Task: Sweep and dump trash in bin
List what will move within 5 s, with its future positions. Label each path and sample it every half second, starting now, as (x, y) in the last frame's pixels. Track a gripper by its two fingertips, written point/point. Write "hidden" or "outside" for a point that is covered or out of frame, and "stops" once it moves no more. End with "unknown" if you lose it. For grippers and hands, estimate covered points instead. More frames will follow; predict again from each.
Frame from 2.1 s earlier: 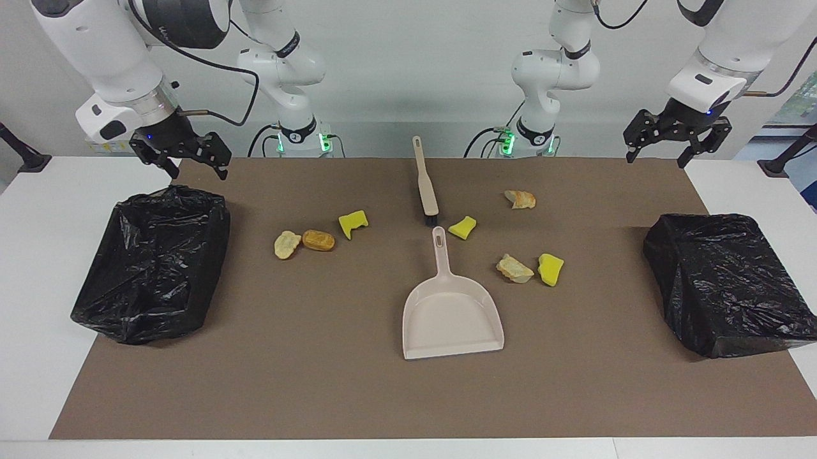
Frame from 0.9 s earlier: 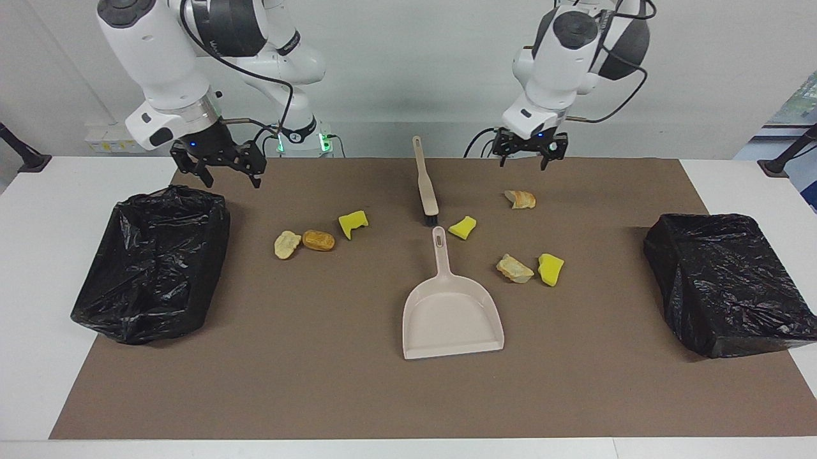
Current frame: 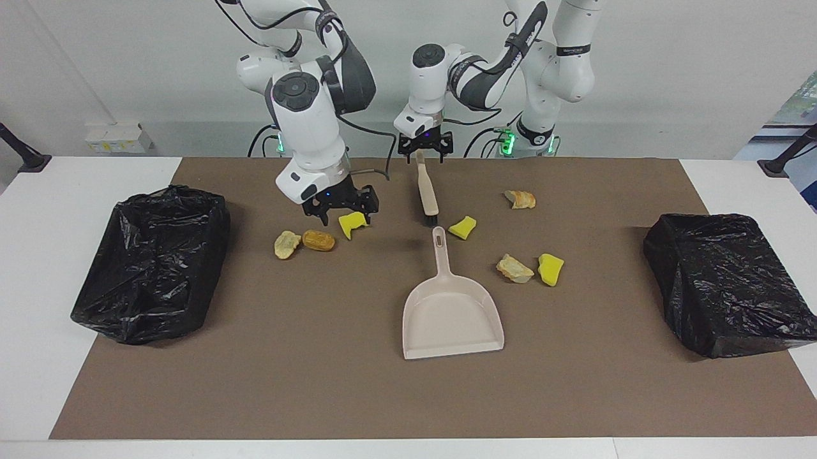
beige dustpan: (451, 309) (451, 309) (451, 309) (451, 309) (451, 309) (451, 309) (451, 309) (451, 310) (441, 310) (429, 289) (420, 259)
beige hand brush: (426, 185) (426, 185) (426, 185) (476, 177) (511, 194) (568, 222) (584, 269) (552, 262) (542, 231) (553, 202) (543, 191)
chunky yellow sponge piece: (550, 268) (550, 268) (550, 268) (550, 268) (550, 268) (550, 268) (550, 268) (532, 262) (512, 243) stops
croissant piece with pale underside: (514, 268) (514, 268) (514, 268) (514, 268) (514, 268) (514, 268) (514, 268) (511, 268) (495, 264) stops
robot's left gripper: (409, 162)/(439, 161) (407, 157)/(433, 157) (419, 161)/(427, 161) (451, 146)/(460, 145) (508, 152)/(517, 151) (553, 183)/(563, 183) (571, 231)/(580, 231) (549, 224)/(558, 225) (539, 190)/(548, 191) (537, 165)/(545, 163) (511, 159)/(518, 155)
robot's right gripper: (326, 222)/(365, 220) (353, 239)/(390, 236) (392, 257)/(428, 259) (409, 255)/(444, 255) (418, 258)/(453, 253) (425, 250)/(455, 245) (424, 251)/(451, 248) (431, 251)/(443, 249) (405, 255)/(416, 252) (375, 246)/(383, 238) (358, 252)/(359, 241)

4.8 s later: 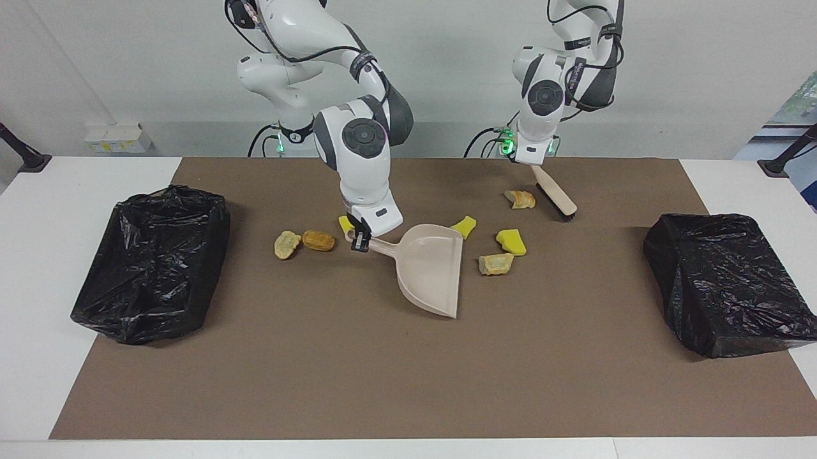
beige dustpan: (424, 265) (411, 244) (408, 234) (410, 231) (412, 231) (413, 231) (416, 229) (416, 228) (410, 230) (405, 233) (404, 240)
beige hand brush: (551, 189) (524, 197) (495, 217) (450, 212) (456, 222) (496, 261) (513, 276) (484, 242) (457, 221) (457, 206) (468, 208)
small yellow sponge piece: (462, 227) (461, 227) (454, 227) (412, 222) (401, 226) (404, 228) (408, 225) (408, 224) (400, 224) (394, 228) (393, 235)
chunky yellow sponge piece: (511, 241) (511, 241) (494, 258) (473, 265) (468, 265) (468, 265) (468, 265) (440, 243) (418, 238) (411, 241) (412, 248)
croissant piece: (520, 199) (509, 204) (480, 225) (431, 215) (416, 211) (418, 212) (424, 211) (425, 210) (418, 213) (413, 216) (413, 222)
croissant piece with pale underside: (495, 264) (495, 264) (489, 277) (482, 280) (480, 280) (480, 280) (480, 280) (456, 254) (435, 246) (448, 254) (464, 260)
robot's left gripper: (522, 161)/(529, 156) (493, 169)/(500, 165) (471, 194)/(479, 191) (441, 182)/(449, 181) (423, 176)/(432, 176) (498, 223)/(507, 225) (523, 243)/(533, 247) (495, 203)/(504, 207) (451, 183)/(460, 185) (456, 169)/(466, 170) (467, 170)/(477, 170)
robot's right gripper: (363, 250)/(366, 240) (354, 247)/(353, 237) (355, 238)/(353, 228) (357, 234)/(356, 224) (357, 233)/(356, 223) (357, 231)/(357, 221) (363, 221)/(364, 211) (363, 221)/(364, 211) (359, 223)/(360, 213) (344, 234)/(344, 224) (346, 237)/(346, 227)

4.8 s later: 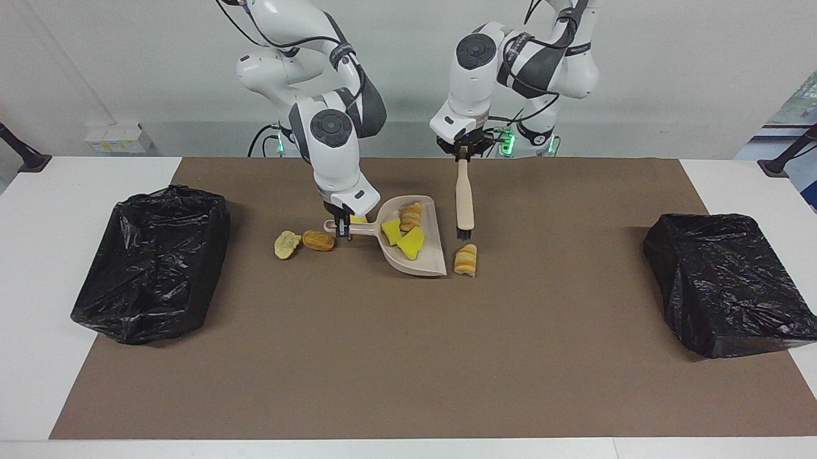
beige dustpan: (403, 235) (405, 246) (407, 256) (404, 253) (395, 247) (380, 243) (320, 240) (241, 237) (161, 233) (129, 230) (112, 224)
beige hand brush: (465, 198) (473, 221) (477, 241) (448, 228) (453, 219) (477, 188) (457, 169) (449, 168) (445, 170) stops
small yellow sponge piece: (392, 231) (395, 241) (398, 250) (393, 248) (381, 246) (367, 242) (310, 238) (232, 232) (153, 227) (131, 228) (132, 230)
chunky yellow sponge piece: (411, 244) (414, 254) (415, 264) (407, 265) (395, 262) (381, 259) (322, 258) (241, 255) (160, 251) (148, 252) (163, 254)
croissant piece: (411, 217) (416, 227) (419, 237) (412, 234) (402, 232) (389, 226) (335, 222) (261, 219) (187, 216) (163, 216) (157, 213)
croissant piece with pale underside: (466, 260) (463, 259) (457, 258) (428, 246) (421, 245) (408, 240) (353, 239) (277, 238) (201, 237) (184, 247) (190, 260)
robot's left gripper: (457, 160)/(467, 160) (499, 196)/(508, 197) (476, 205)/(485, 207) (447, 193)/(456, 195) (452, 183)/(461, 184) (469, 149)/(479, 148) (443, 136)/(451, 135) (434, 141)/(442, 140) (434, 143)/(442, 142) (422, 153)/(451, 153) (460, 206)/(492, 206)
robot's right gripper: (344, 237)/(344, 226) (346, 238)/(346, 227) (348, 254)/(350, 244) (345, 252)/(346, 242) (333, 251)/(333, 241) (320, 246)/(320, 236) (253, 242)/(255, 231) (162, 235)/(165, 224) (74, 216)/(81, 204) (25, 203)/(34, 191) (15, 195)/(22, 183)

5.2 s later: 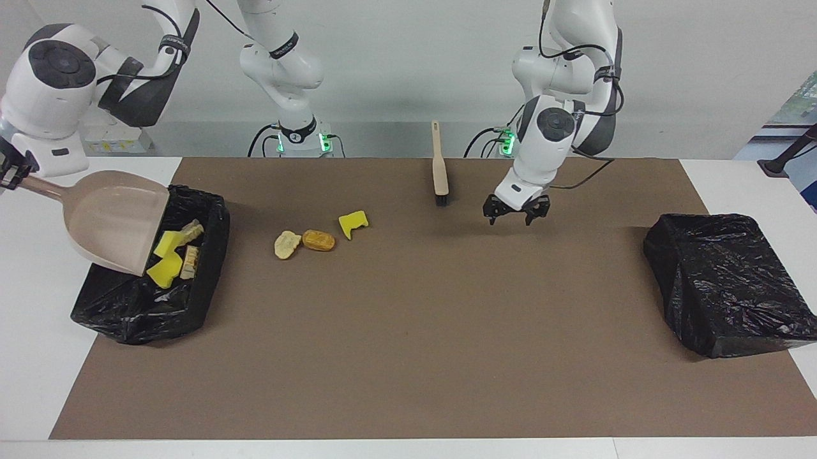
beige dustpan: (106, 219) (116, 217) (161, 226) (251, 262) (322, 284) (382, 286) (429, 288) (450, 294) stops
robot's left gripper: (493, 223)/(526, 224) (576, 235)/(614, 238) (628, 177)/(673, 181) (635, 146)/(683, 149) stops
robot's right gripper: (7, 186)/(15, 174) (2, 177)/(11, 165) (72, 200)/(80, 189) (179, 227)/(189, 217) (275, 229)/(286, 223) (359, 226)/(370, 223) (417, 230)/(428, 229) (438, 236)/(449, 235) (433, 238)/(461, 237) (410, 226)/(447, 226) (343, 227)/(382, 222)

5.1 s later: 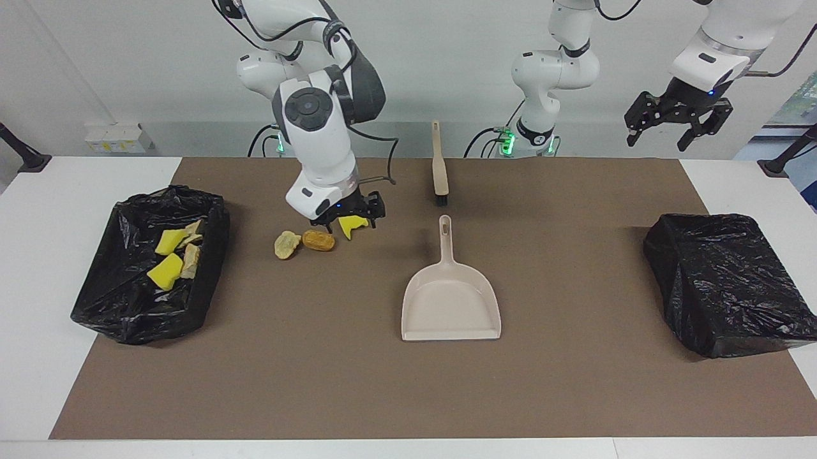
beige dustpan: (451, 297) (451, 297) (451, 297) (451, 297) (451, 297) (451, 297) (454, 299) (479, 281) (500, 260) (515, 241) (514, 229)
robot's left gripper: (633, 143)/(680, 147) (577, 158)/(622, 164) (471, 201)/(508, 204) (428, 230)/(462, 230) (430, 238)/(459, 238) (439, 240)/(450, 240) (448, 242)/(460, 243) (505, 221)/(517, 227) (552, 220)/(560, 230) (572, 213)/(577, 223) (571, 205)/(575, 215)
robot's right gripper: (333, 230)/(372, 226) (293, 219)/(333, 216) (285, 194)/(324, 193) (294, 181)/(330, 179) (308, 179)/(344, 179) (314, 179)/(350, 179) (331, 180)/(366, 179) (355, 176)/(389, 176) (400, 160)/(432, 160) (428, 152)/(456, 157) (434, 150)/(452, 153)

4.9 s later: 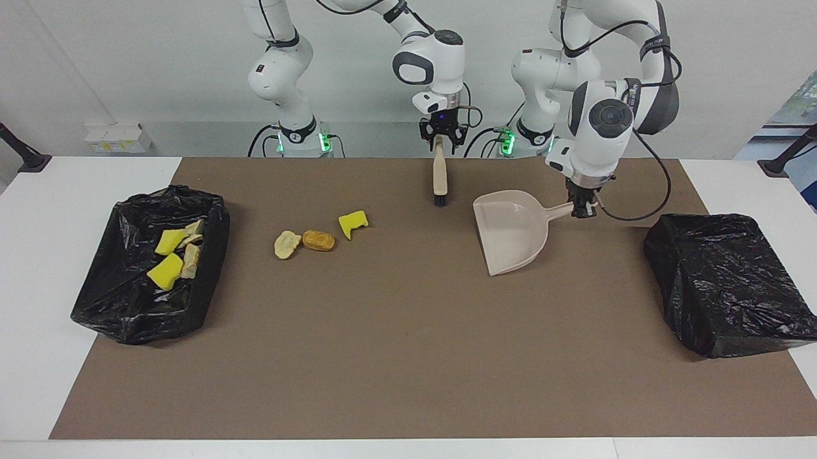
beige dustpan: (514, 229) (509, 226) (502, 226) (501, 226) (500, 226) (497, 227) (495, 229) (490, 231) (477, 226) (469, 223) (467, 222)
beige hand brush: (439, 170) (434, 171) (412, 190) (368, 211) (314, 226) (258, 228) (256, 226) (286, 224) (322, 219) (360, 215) (402, 209)
pale bread piece: (287, 244) (287, 244) (287, 244) (287, 244) (287, 244) (287, 244) (287, 244) (305, 237) (337, 233) (374, 229) (417, 228)
brown bread roll: (318, 240) (318, 240) (318, 240) (318, 240) (318, 240) (318, 240) (318, 240) (326, 238) (350, 241) (376, 245) (395, 250)
notched yellow sponge piece: (352, 223) (352, 223) (352, 223) (352, 223) (352, 223) (352, 223) (352, 223) (352, 223) (367, 220) (390, 216) (436, 218)
robot's left gripper: (572, 205)/(576, 215) (565, 206)/(569, 216) (558, 205)/(562, 215) (556, 205)/(559, 215) (555, 205)/(559, 215) (553, 204)/(557, 215) (551, 204)/(556, 214) (544, 203)/(549, 213) (530, 198)/(535, 207) (519, 194)/(523, 203) (519, 194)/(523, 203)
robot's right gripper: (433, 150)/(453, 154) (437, 152)/(445, 153) (415, 169)/(424, 170) (367, 182)/(376, 183) (310, 199)/(320, 199) (251, 201)/(261, 201) (247, 199)/(256, 198) (282, 197)/(291, 197) (325, 191)/(334, 192) (368, 189)/(376, 191) (412, 185)/(420, 187)

